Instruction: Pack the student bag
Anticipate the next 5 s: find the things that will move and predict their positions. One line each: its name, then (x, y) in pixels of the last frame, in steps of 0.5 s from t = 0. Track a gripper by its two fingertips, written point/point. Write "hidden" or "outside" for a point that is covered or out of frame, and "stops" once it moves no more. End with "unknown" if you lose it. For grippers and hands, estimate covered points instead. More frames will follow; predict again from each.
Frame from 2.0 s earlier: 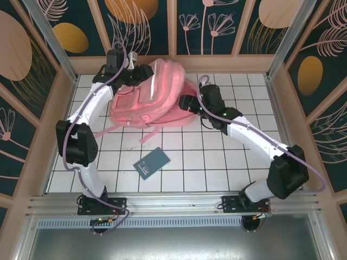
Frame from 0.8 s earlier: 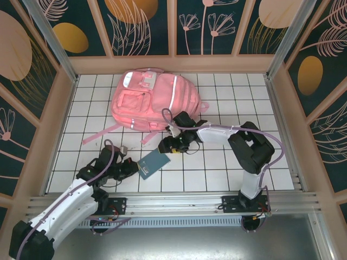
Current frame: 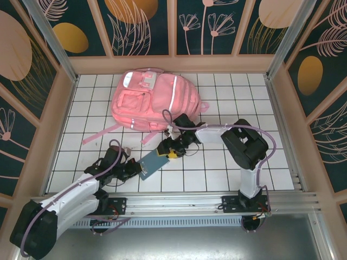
dark teal notebook: (151, 164) (148, 167) (146, 166) (146, 166) (145, 166) (144, 167) (143, 167) (142, 166) stops
robot's left gripper: (142, 170)/(142, 170) (142, 169)/(143, 169) (132, 167)/(136, 165) (129, 177)/(135, 173) (131, 176)/(136, 173) (131, 176)/(136, 173) (131, 177)/(136, 174) (131, 177)/(137, 173) (131, 176)/(140, 170) stops
robot's right gripper: (158, 155)/(166, 157) (153, 159)/(158, 163) (156, 160)/(162, 162) (155, 161)/(163, 162) (153, 159)/(160, 162) (154, 159)/(159, 163) (152, 159)/(158, 163) (152, 158)/(157, 161) (150, 158)/(156, 159) (150, 158)/(155, 160) (150, 155)/(153, 155)

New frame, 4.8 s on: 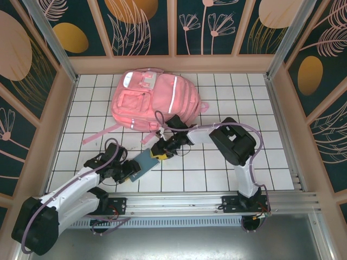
dark teal notebook: (141, 165) (139, 164) (151, 160) (155, 159) (155, 158) (156, 156) (170, 147) (206, 129) (226, 126) stops
robot's left gripper: (132, 176)/(140, 171) (131, 176)/(140, 170) (131, 162)/(142, 156) (133, 160)/(144, 155) (140, 159)/(148, 155) (144, 157)/(151, 153) (139, 148)/(149, 143) (152, 94)/(168, 91) (169, 97)/(184, 98) (170, 102)/(182, 104) (175, 103)/(176, 103)
robot's right gripper: (150, 158)/(155, 159) (152, 155)/(152, 155) (160, 160)/(160, 160) (162, 153)/(172, 155) (157, 152)/(168, 155) (153, 152)/(159, 156) (166, 149)/(167, 150) (209, 123)/(211, 125) (225, 125)/(228, 127) stops

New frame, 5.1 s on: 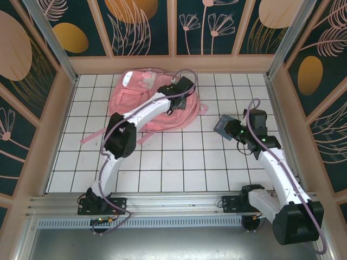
pink backpack: (154, 101) (156, 106) (157, 117) (157, 119) (157, 119) (156, 118) (155, 115) (155, 116) (156, 119) (158, 122) (158, 122)
dark teal notebook: (227, 128) (212, 120) (185, 119) (175, 115) (165, 110) (162, 108) hidden hidden hidden hidden hidden
robot's left gripper: (173, 102)/(174, 102) (158, 89)/(158, 89) (149, 92)/(150, 92) (148, 96)/(148, 96) (146, 96)/(146, 96) (144, 95)/(144, 95) (143, 94)/(143, 94) (142, 94)/(143, 94) (143, 105)/(151, 104) (120, 133)/(135, 126) (120, 154)/(123, 151)
robot's right gripper: (227, 126)/(229, 127) (219, 120)/(220, 121) (192, 120)/(194, 121) (173, 111)/(175, 113) (163, 106)/(164, 108) (160, 102)/(161, 104) (152, 98)/(154, 101) (152, 94)/(164, 105) (193, 92)/(204, 103) (186, 86)/(198, 94) (192, 102)/(198, 106)

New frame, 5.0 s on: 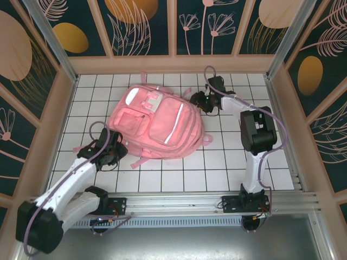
pink backpack: (158, 122) (162, 122) (174, 112) (175, 111) (175, 110) (173, 105) stops
robot's left gripper: (120, 154)/(123, 150) (125, 139)/(129, 136) (136, 92)/(146, 88) (137, 111)/(148, 107) (161, 148)/(171, 149) (148, 141)/(159, 140) (157, 141)/(168, 141) (168, 145)/(176, 145) (173, 144)/(180, 143) (175, 144)/(182, 143) (178, 141)/(181, 141)
robot's right gripper: (191, 102)/(198, 106) (198, 120)/(202, 122) (181, 143)/(186, 144) (198, 132)/(203, 134) (208, 129)/(212, 132) (216, 121)/(221, 125) (212, 120)/(216, 123) stops

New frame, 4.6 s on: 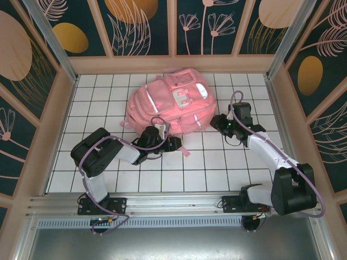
robot's left gripper: (176, 143)/(182, 142) (178, 141)/(178, 141) (177, 142)/(177, 142) (174, 140)/(174, 140) (171, 144)/(171, 144) (178, 139)/(185, 138) (179, 141)/(185, 139) (180, 138)/(185, 137) (179, 138)/(180, 138) (175, 141)/(176, 141) (172, 140)/(172, 140)
robot's right gripper: (211, 122)/(215, 125) (207, 123)/(211, 127) (186, 128)/(193, 135) (192, 125)/(192, 125) (203, 123)/(203, 123) (197, 124)/(197, 124) (195, 123)/(195, 124) (192, 122)/(192, 122) (191, 122)/(191, 122) (196, 124)/(196, 124) (199, 123)/(200, 124)

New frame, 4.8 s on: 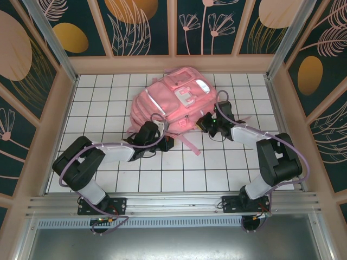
robot's left gripper: (173, 142)/(174, 142) (168, 139)/(168, 139) (172, 134)/(179, 135) (173, 132)/(182, 132) (175, 134)/(184, 134) (174, 132)/(176, 132) (173, 131)/(179, 129) (172, 131)/(174, 130) (165, 135)/(169, 134) (160, 130)/(168, 128) (160, 133)/(168, 130)
robot's right gripper: (197, 124)/(198, 124) (208, 121)/(208, 122) (203, 120)/(204, 120) (198, 121)/(198, 122) (195, 120)/(195, 120) (194, 120)/(194, 120) (193, 120)/(193, 120) (192, 121)/(192, 122) (190, 123)/(190, 123) stops

